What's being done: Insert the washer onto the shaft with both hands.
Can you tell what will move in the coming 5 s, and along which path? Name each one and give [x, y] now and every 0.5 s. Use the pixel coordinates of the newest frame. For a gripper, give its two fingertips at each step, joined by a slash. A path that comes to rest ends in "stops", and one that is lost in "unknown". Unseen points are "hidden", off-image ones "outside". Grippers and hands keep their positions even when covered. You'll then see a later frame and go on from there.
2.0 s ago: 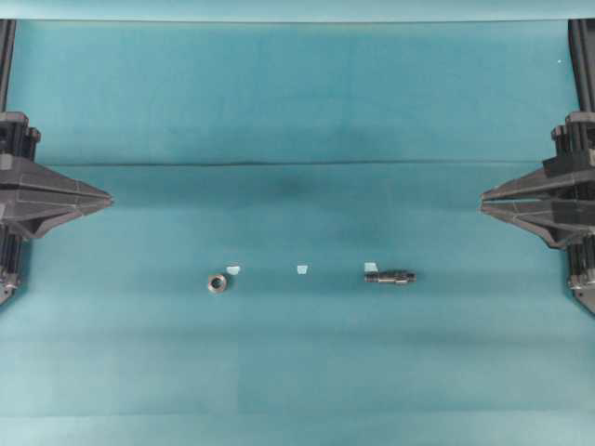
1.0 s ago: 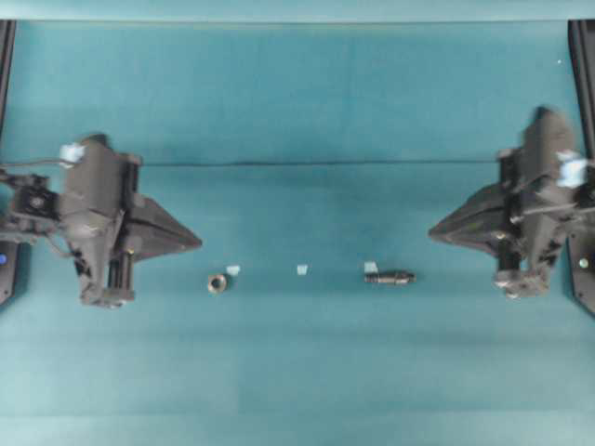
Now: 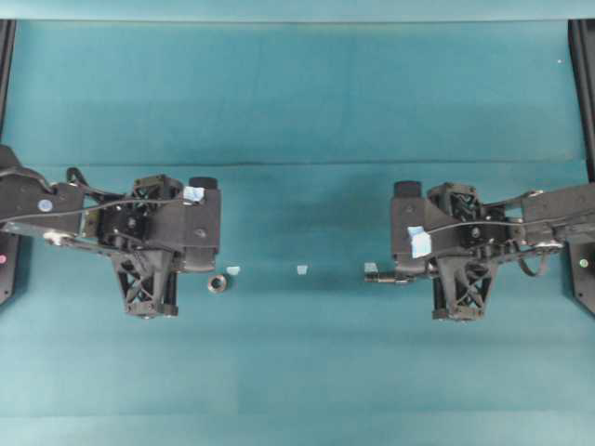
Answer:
robot's left gripper: [209, 261]/[209, 263] [212, 262]/[212, 263] [211, 240]/[211, 283] [213, 241]/[212, 293] [221, 257]/[221, 307] [224, 260]/[225, 309] stops
robot's right gripper: [407, 266]/[407, 266] [402, 269]/[401, 268] [403, 296]/[398, 239] [398, 297]/[395, 240] [399, 298]/[398, 243] stops

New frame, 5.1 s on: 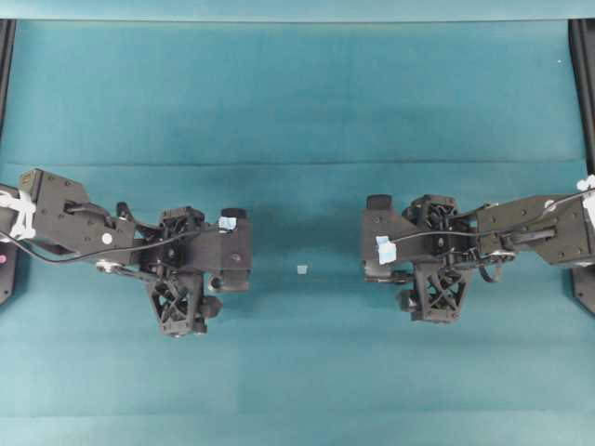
metal washer: [217, 283] [217, 283] [217, 283] [217, 283] [217, 283] [218, 283] [221, 282] [231, 280] [244, 277] [257, 274] [275, 273]
dark metal shaft: [390, 277] [390, 277] [387, 275] [384, 272] [384, 272] [384, 273] [382, 275] [378, 276] [372, 277] [368, 276] [359, 279]
robot's left gripper: [225, 260]/[225, 309] [224, 267]/[225, 303] [224, 274]/[225, 295] [225, 273]/[225, 295] [225, 273]/[225, 295] [226, 273]/[226, 294] [227, 271]/[227, 293] [234, 270]/[234, 292] [248, 264]/[248, 288] [259, 260]/[258, 284] [272, 258]/[271, 281]
robot's right gripper: [399, 300]/[399, 246] [399, 292]/[399, 254] [399, 279]/[399, 266] [401, 278]/[401, 273] [401, 278]/[401, 273] [401, 278]/[401, 273] [393, 276]/[392, 270] [384, 274]/[384, 268] [379, 276]/[379, 270] [375, 279]/[375, 273] [368, 283]/[368, 277]

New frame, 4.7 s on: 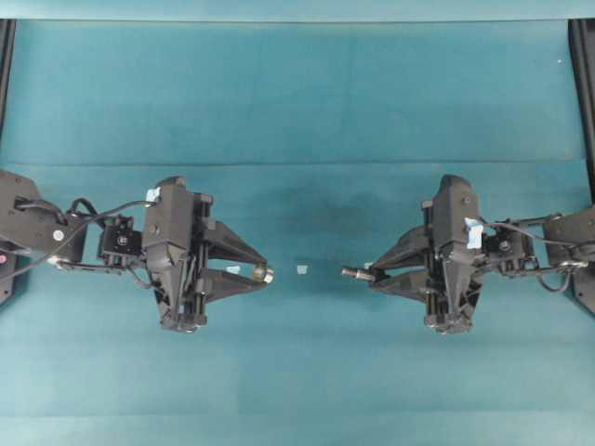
metal washer: [263, 273] [284, 272] [291, 274] [299, 276] [305, 278] [312, 280] [318, 283] [322, 284] stops
dark metal shaft: [366, 275] [354, 282] [345, 283] [336, 283] [329, 283] [327, 283] stops
robot's left gripper: [265, 260]/[264, 284] [283, 258]/[282, 282] [296, 260]/[296, 283] [304, 262]/[305, 285] [306, 264]/[307, 288] [313, 267]/[313, 290] [319, 270]/[319, 293] [321, 271]/[321, 295] [328, 274]/[329, 297] [329, 274]/[330, 297] [333, 246]/[333, 301]
robot's right gripper: [374, 280]/[374, 274] [363, 286]/[363, 281] [358, 288]/[358, 282] [348, 289]/[348, 284] [344, 288]/[344, 283] [337, 288]/[337, 282] stops

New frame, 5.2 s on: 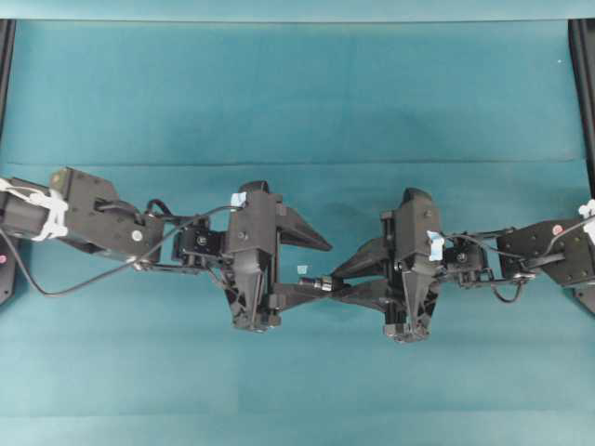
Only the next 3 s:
robot's left gripper: [330, 245]/[331, 299] [295, 241]/[293, 297] [239, 247]/[235, 302] stops

